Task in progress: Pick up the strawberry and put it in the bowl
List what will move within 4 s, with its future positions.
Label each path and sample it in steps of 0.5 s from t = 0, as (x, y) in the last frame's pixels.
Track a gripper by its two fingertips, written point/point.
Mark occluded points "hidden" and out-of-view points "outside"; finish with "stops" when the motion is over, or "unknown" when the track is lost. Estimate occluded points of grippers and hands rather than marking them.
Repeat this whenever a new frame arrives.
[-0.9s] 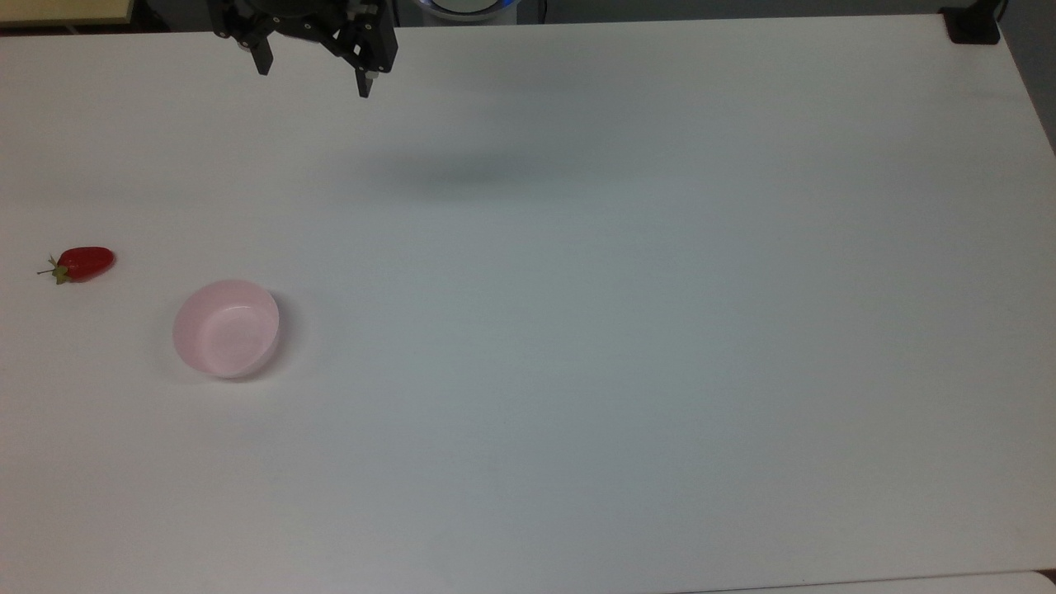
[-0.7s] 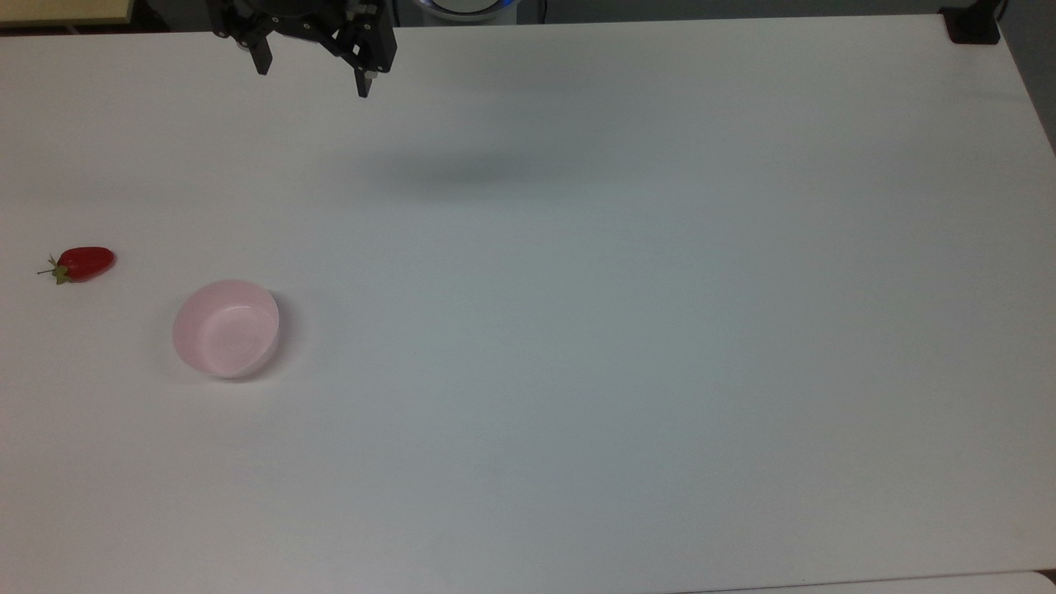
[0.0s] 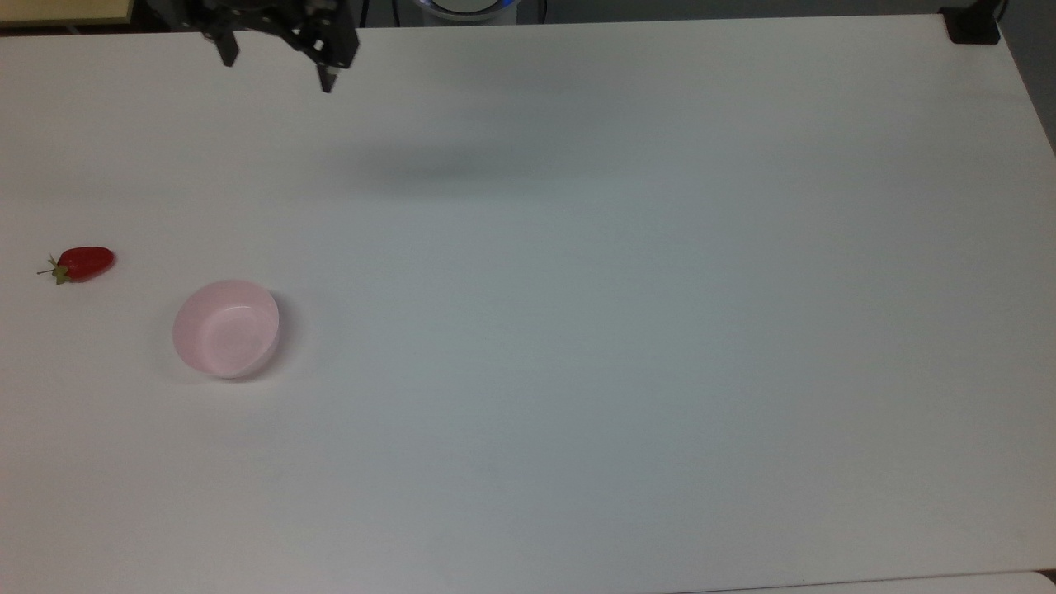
red strawberry: (82, 264) (82, 264) (82, 264) (82, 264) (82, 264) (81, 259) (82, 265) (108, 289) (197, 310)
black robot gripper: (228, 64)/(327, 91) (127, 55)/(215, 90) (70, 122)/(120, 157) (37, 168)/(64, 205) (38, 206)/(60, 242) (60, 238)/(77, 272) (73, 260)/(86, 288) (102, 286)/(114, 312) (174, 304)/(188, 335)

